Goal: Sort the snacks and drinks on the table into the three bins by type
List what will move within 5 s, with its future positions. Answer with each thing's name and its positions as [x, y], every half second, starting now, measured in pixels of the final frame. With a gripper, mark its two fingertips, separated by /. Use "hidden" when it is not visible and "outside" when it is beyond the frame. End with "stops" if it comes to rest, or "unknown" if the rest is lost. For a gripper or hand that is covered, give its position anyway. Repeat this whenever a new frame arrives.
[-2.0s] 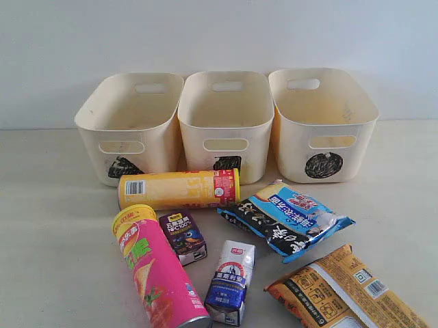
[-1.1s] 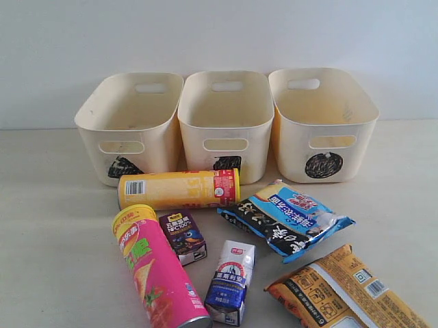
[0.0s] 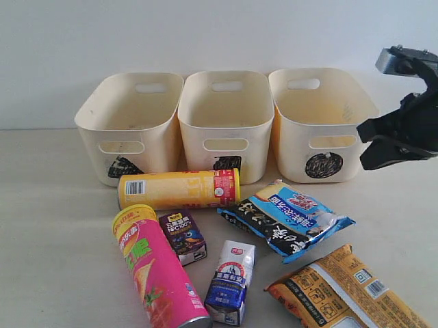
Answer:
blue noodle packet: [286, 220] [286, 220] [286, 220] [286, 220] [282, 221] [276, 222] [269, 224] [264, 215] [278, 193] [296, 134] [310, 93]
yellow chip can: [179, 190] [179, 190] [179, 190] [179, 190] [176, 190] [173, 189] [169, 189] [159, 190] [158, 192] stops
robot's right gripper: [363, 162]/[363, 162] [321, 179]/[357, 181] [303, 194]/[335, 199] [283, 199]/[314, 201] [289, 180]/[320, 178] [304, 195]/[337, 194] [288, 219]/[320, 219] [269, 228]/[280, 225] [293, 202]/[294, 202] [321, 141]/[322, 140] [340, 52]/[341, 52]

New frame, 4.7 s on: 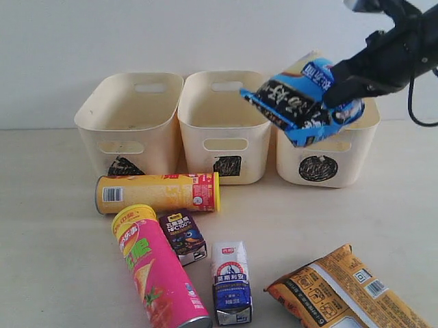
blue noodle packet: [303, 100] [314, 87] [318, 90] [313, 116] [309, 132] [309, 132] [309, 132] [309, 132] [309, 132] hidden hidden
orange noodle packet: [349, 301] [349, 301] [349, 301] [349, 301] [349, 301] [349, 301] [349, 301] [345, 302] [345, 297] [351, 202] [350, 112]
robot's right gripper: [325, 99]/[325, 99] [337, 65]/[338, 65] [324, 89]/[341, 87] [319, 61]/[356, 56] [344, 117]/[381, 111] [368, 223]/[404, 217] [355, 284]/[399, 280] [341, 319]/[382, 303] outside/[377, 315] [367, 275]/[383, 260] [354, 88]/[379, 85]

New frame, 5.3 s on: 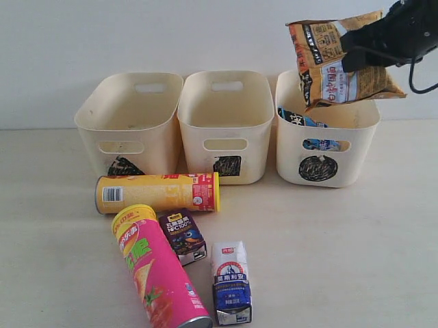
orange noodle packet: [343, 63] [331, 74] [317, 111] stops
robot's right gripper: [342, 68]/[366, 66] [326, 80]/[347, 80] [315, 79]/[354, 80] [348, 63]/[349, 63] outside outside outside outside outside outside outside

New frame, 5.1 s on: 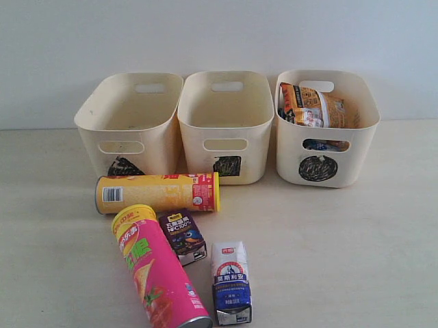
pink chip can: [161, 269] [161, 269] [161, 269] [161, 269] [161, 269] [161, 269] [161, 269] [161, 269] [151, 271] [124, 277] [101, 222]
robot's left gripper: outside outside outside outside outside [11, 135]/[14, 135] [93, 182]/[96, 183] [128, 228]/[135, 229] [108, 240]/[169, 241] [110, 264]/[151, 271] [102, 258]/[141, 266]

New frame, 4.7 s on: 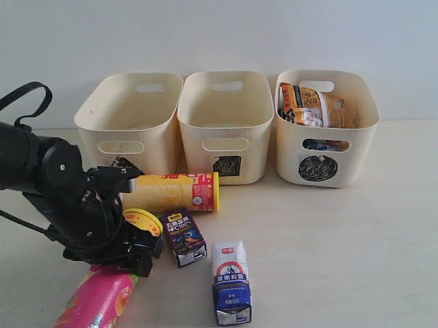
pink chip can: [109, 280] [96, 183] [82, 85] [100, 61] [120, 70] [131, 99] [144, 128] stops
robot's left gripper: [108, 265]/[147, 272] [97, 230]/[137, 239] [76, 73]/[119, 79] [91, 17]/[128, 22] [114, 60]/[146, 65] [112, 69]/[152, 76] [103, 51]/[133, 63] [108, 101]/[110, 102] [122, 161]/[123, 163] [156, 186]/[158, 233] [163, 166]/[167, 213]

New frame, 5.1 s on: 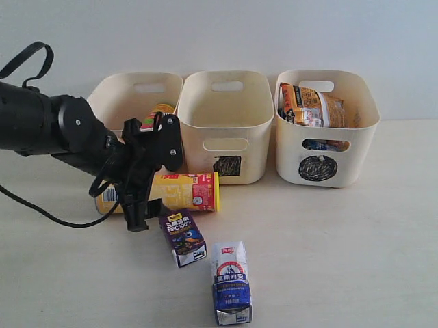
yellow chip can: [157, 193] [157, 193] [158, 193] [159, 195] [158, 194] [149, 191] [136, 159] [116, 79] [121, 51] [134, 92] [128, 118]
robot's left gripper: [163, 166]/[167, 212] [161, 174]/[155, 217] [165, 169]/[161, 212] [168, 178]/[165, 219] [169, 178]/[167, 216] [161, 167]/[164, 206] [142, 153]/[146, 194] [110, 50]/[142, 84] [106, 35]/[140, 48] [120, 76]/[152, 85] [108, 73]/[141, 84]

